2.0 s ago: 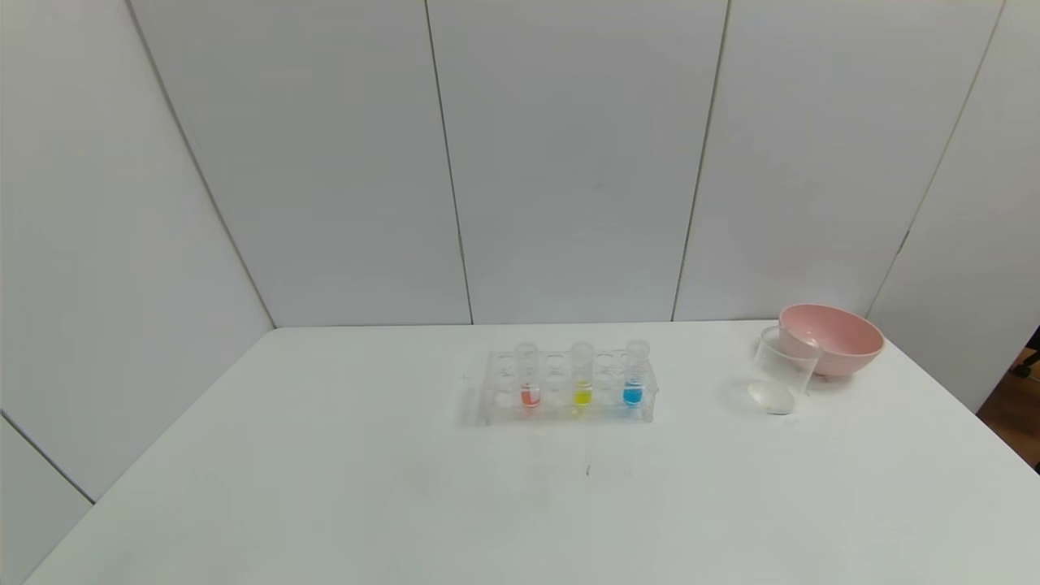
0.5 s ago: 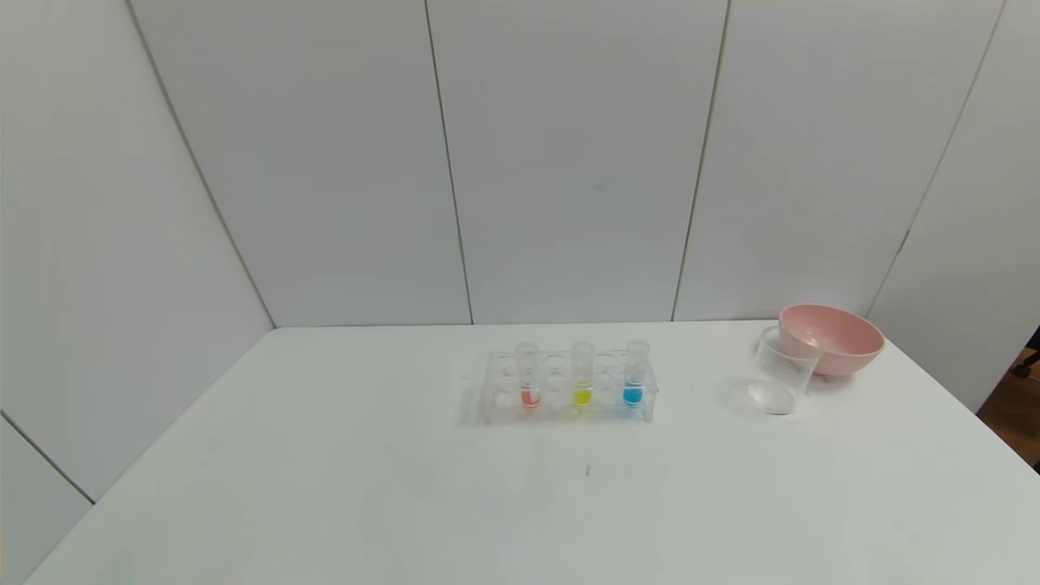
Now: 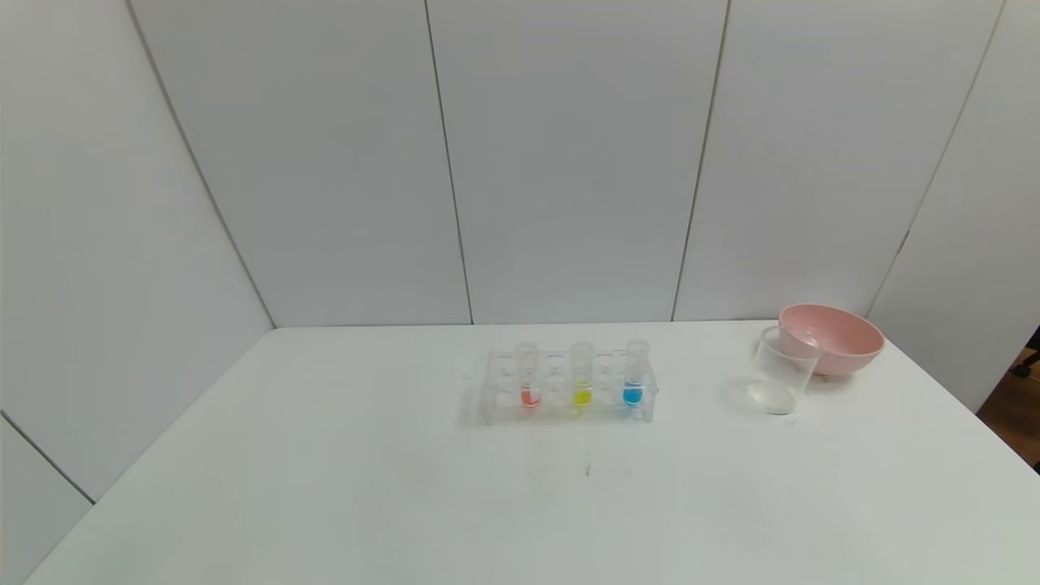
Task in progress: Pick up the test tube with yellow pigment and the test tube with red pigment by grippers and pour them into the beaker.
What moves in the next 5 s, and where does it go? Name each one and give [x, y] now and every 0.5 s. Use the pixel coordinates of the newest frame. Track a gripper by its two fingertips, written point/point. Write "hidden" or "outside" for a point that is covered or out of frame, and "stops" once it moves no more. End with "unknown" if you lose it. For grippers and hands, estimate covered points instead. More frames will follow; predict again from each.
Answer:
robot's right gripper: outside outside [993, 411]/outside [823, 403]/[926, 387] [603, 360]/[709, 349] [496, 383]/[592, 369] [469, 382]/[550, 371] [485, 382]/[556, 375] [487, 370]/[556, 365] [495, 372]/[561, 365] [496, 366]/[562, 361]

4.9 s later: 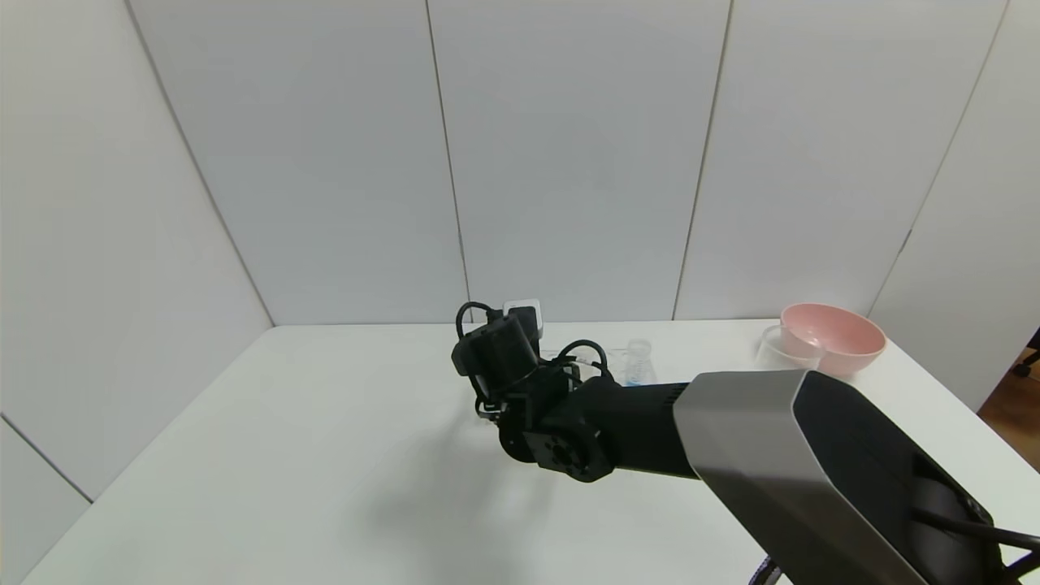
test tube with red pigment: hidden hidden hidden hidden hidden hidden hidden hidden [748, 340] [835, 326] [863, 320]
robot's right gripper: [496, 368]/[562, 362] [504, 368]/[553, 363] [519, 368]/[536, 366] [518, 367]/[536, 365] [519, 343]/[538, 342] [520, 317]/[540, 315] [515, 380]/[536, 373] [609, 371]/[626, 361] [744, 336]/[757, 327] [832, 312]/[844, 303] [868, 317]/[877, 307]

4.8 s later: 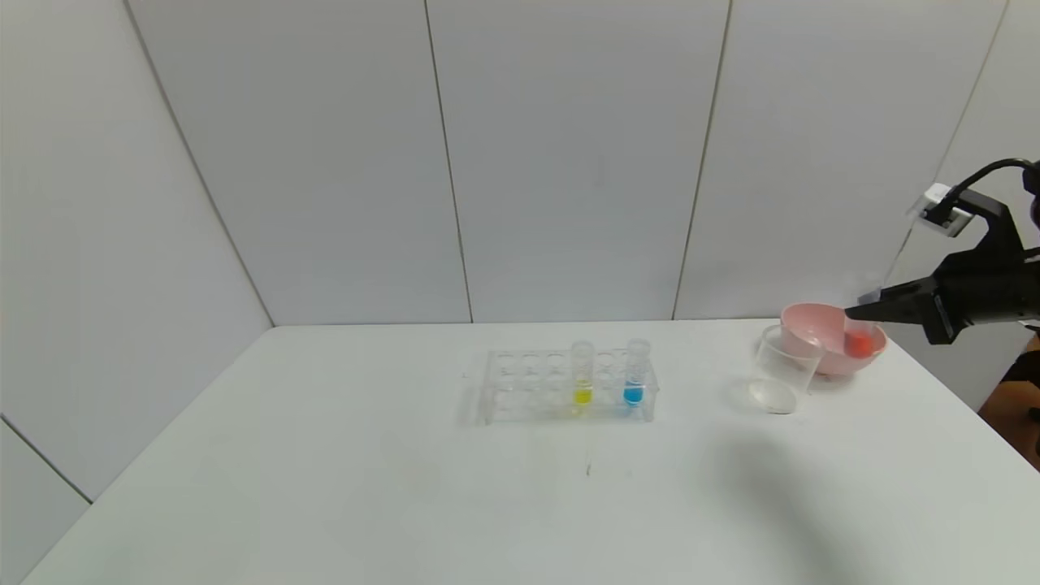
test tube with red pigment: [863, 320] [863, 321] [859, 323] [839, 329] [840, 330] [842, 331] [843, 332] [850, 327] [856, 323] stops
robot's right gripper: [855, 312]/[865, 303] [874, 314]/[882, 303] [845, 321]/[851, 309] [823, 331]/[829, 318] [830, 332]/[835, 318] [822, 334]/[827, 320] [827, 335]/[832, 320] [841, 333]/[844, 317] [848, 331]/[851, 314] stops

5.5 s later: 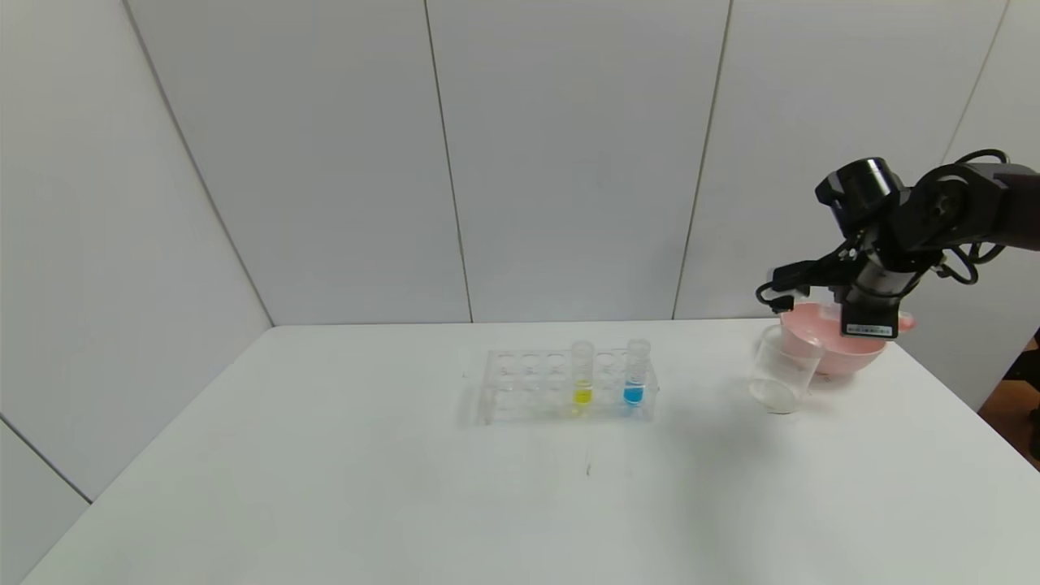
test tube with red pigment: [865, 317] [858, 314] [862, 312] [865, 310] [869, 309] [868, 307] [842, 303] [825, 309] [840, 276] [832, 255] [830, 263]
robot's right gripper: [854, 323]/[855, 306] [851, 320]/[851, 302] [855, 319]/[854, 301] [859, 321]/[856, 302] [859, 318]/[855, 300] [858, 314]/[853, 296] [828, 311]/[832, 294] [811, 307]/[821, 295] [828, 272]/[841, 265] [820, 241]/[835, 238] [830, 251]/[846, 249]

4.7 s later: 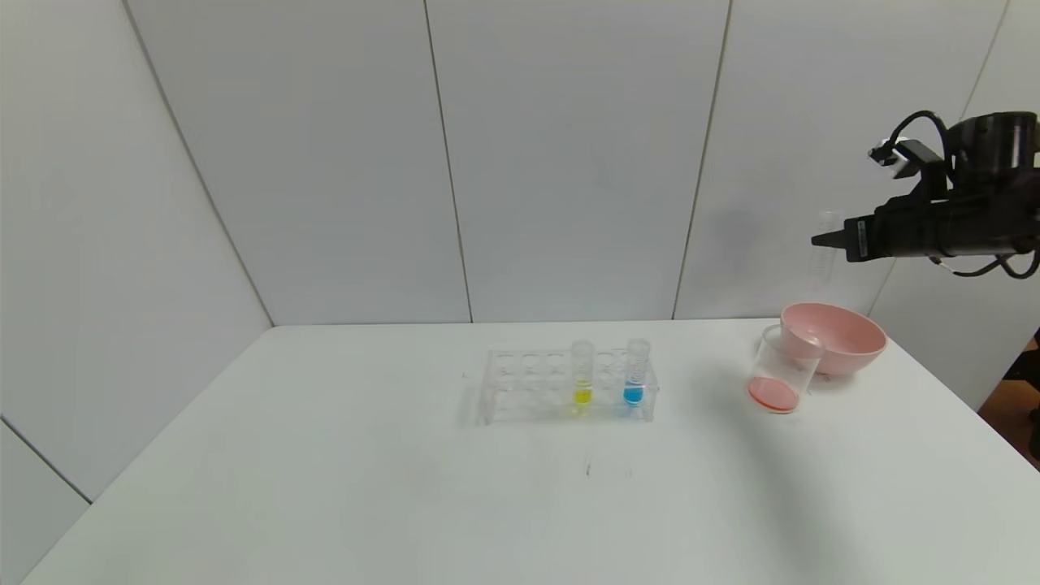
test tube with red pigment: [825, 250] [833, 270] [840, 290] [840, 303] [840, 307] [839, 312] [835, 327] [835, 342] [835, 344] [835, 345] hidden
robot's right gripper: [817, 241]/[831, 239] [837, 254]/[853, 253] [843, 273]/[859, 272] [839, 293]/[854, 292] [838, 296]/[853, 295] [839, 296]/[854, 295] [830, 298]/[863, 296] [822, 294]/[870, 290] [821, 290]/[882, 286] [795, 275]/[867, 270] [716, 303]/[794, 297]

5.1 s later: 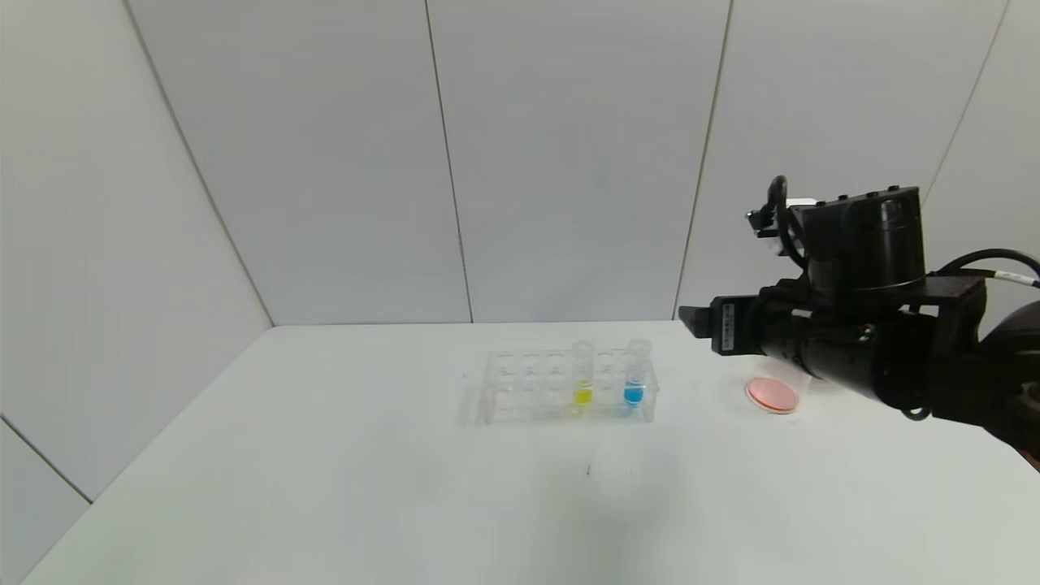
robot's right gripper: [691, 311]/[772, 307] [592, 364]/[679, 356] [554, 388]/[632, 379] [542, 371]/[612, 367] [545, 362]/[610, 361] [543, 364]/[608, 362] [544, 368]/[609, 365] [557, 367]/[599, 366] [572, 366]/[590, 366] [574, 365]/[592, 364] [580, 346]/[599, 346]

